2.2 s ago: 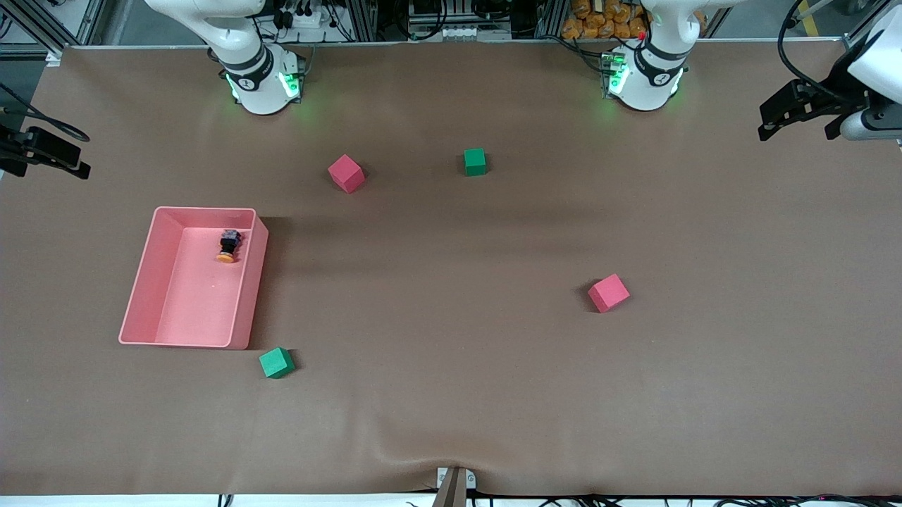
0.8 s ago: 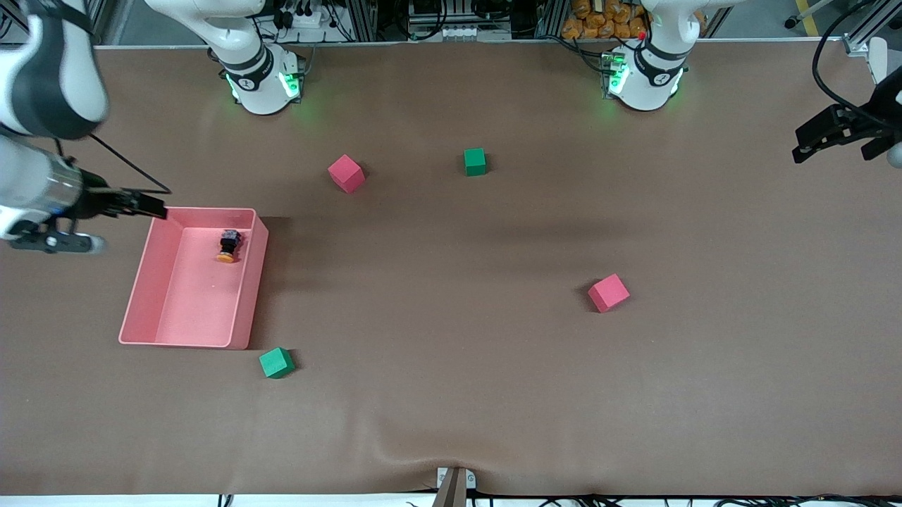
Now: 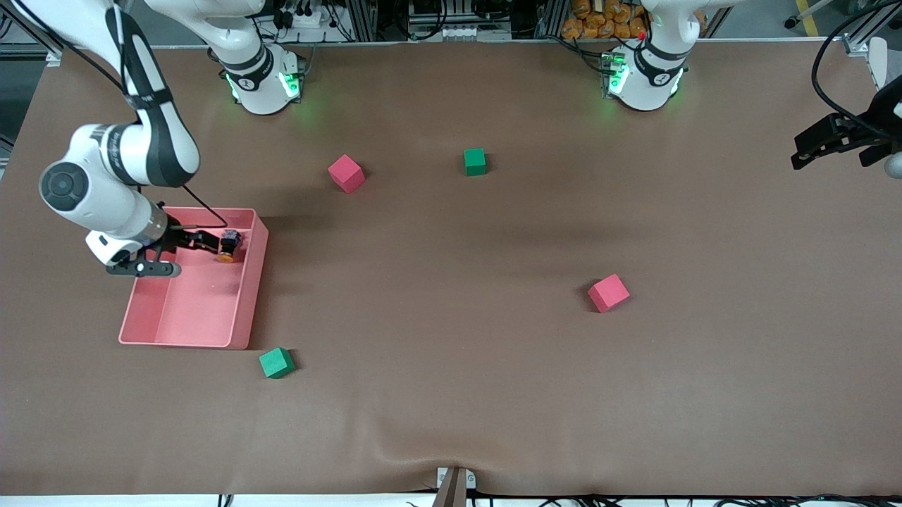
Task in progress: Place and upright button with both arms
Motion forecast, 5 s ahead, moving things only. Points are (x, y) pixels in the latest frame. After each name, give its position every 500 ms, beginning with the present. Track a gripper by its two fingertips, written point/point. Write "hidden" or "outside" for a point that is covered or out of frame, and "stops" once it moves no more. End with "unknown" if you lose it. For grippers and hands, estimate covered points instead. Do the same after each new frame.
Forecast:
black button with orange cap: (228, 246) (228, 246) (228, 246) (228, 246) (228, 246) (224, 246) (198, 242) (202, 240) (283, 247) (372, 256) (444, 257)
robot's right gripper: (175, 249)/(213, 250) (192, 256)/(228, 257) (201, 250)/(235, 251) (204, 248)/(238, 251) (211, 248)/(238, 250) (217, 250)/(231, 251) (181, 244)/(195, 243) (200, 249)/(215, 246) (268, 253)/(284, 251) (369, 257)/(384, 259) (433, 259)/(446, 265)

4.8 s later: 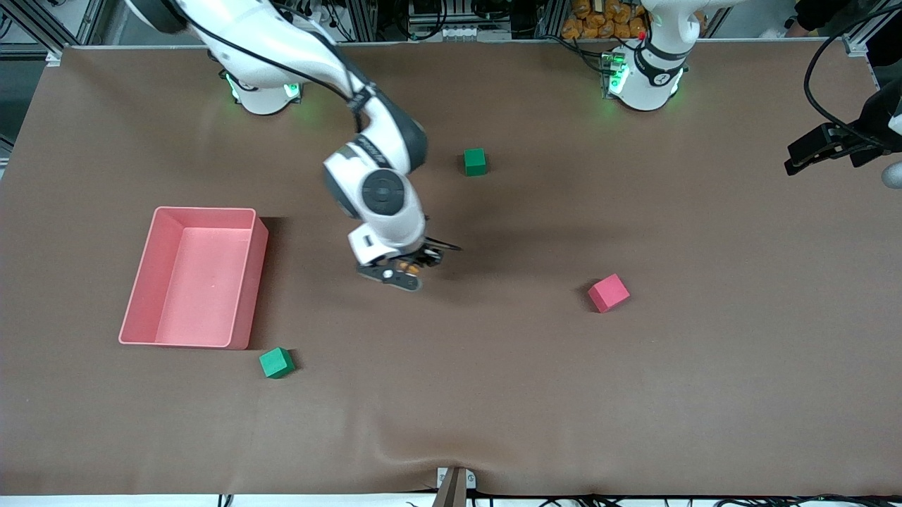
black button with orange cap: (419, 261) (473, 253) (485, 250) (486, 249) (486, 249) (486, 249) hidden hidden hidden hidden hidden
robot's left gripper: (790, 170)/(851, 162) (790, 171)/(851, 162) (791, 171)/(852, 162) (784, 181)/(845, 174) (761, 181)/(822, 176) (666, 210)/(721, 215) (525, 243)/(570, 254) (468, 253)/(506, 265) (466, 255)/(502, 266) (468, 254)/(503, 263) (474, 248)/(505, 255)
robot's right gripper: (407, 259)/(421, 263) (461, 255)/(474, 259) (476, 256)/(492, 258) (443, 273)/(482, 278) (346, 277)/(393, 279) (228, 259)/(279, 252) (150, 225)/(192, 213) (129, 200)/(165, 185) (159, 195)/(197, 180) (205, 197)/(245, 186) (200, 204)/(240, 196)

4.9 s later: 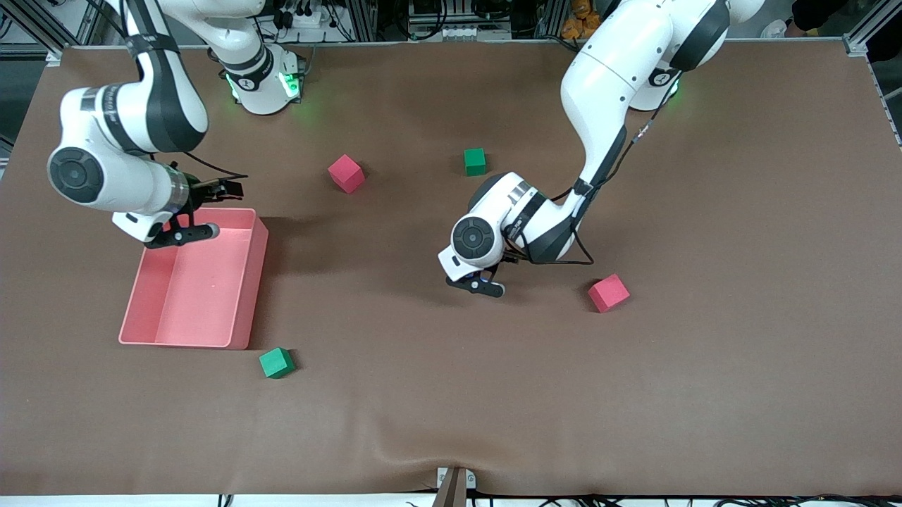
black button with orange cap: hidden hidden hidden hidden (476, 268) (457, 271) (432, 260) (429, 252) stops
robot's left gripper: (473, 249)/(505, 256) (475, 245)/(504, 251) (480, 244)/(496, 246) (476, 245)/(491, 246) (464, 260)/(481, 257) (444, 270)/(461, 265) (421, 263)/(438, 258) (425, 256)/(440, 252) (424, 256)/(440, 251) (419, 251)/(446, 242) (394, 206)/(428, 193)
robot's right gripper: (198, 203)/(237, 195) (200, 212)/(240, 205) (173, 233)/(218, 225) (136, 228)/(186, 220) (76, 192)/(131, 187) (50, 178)/(108, 176) (53, 174)/(108, 180) (45, 173)/(103, 175) (50, 167)/(108, 168) (40, 165)/(97, 168) (37, 164)/(93, 169)

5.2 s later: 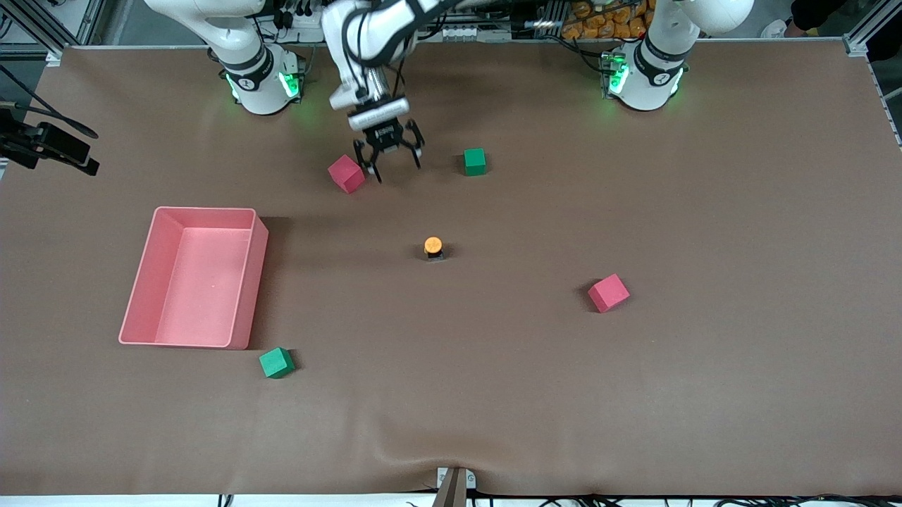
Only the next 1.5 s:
robot's left gripper: (382, 182)/(417, 168) (402, 162)/(448, 143) (545, 227)/(591, 198) (708, 219)/(766, 198)

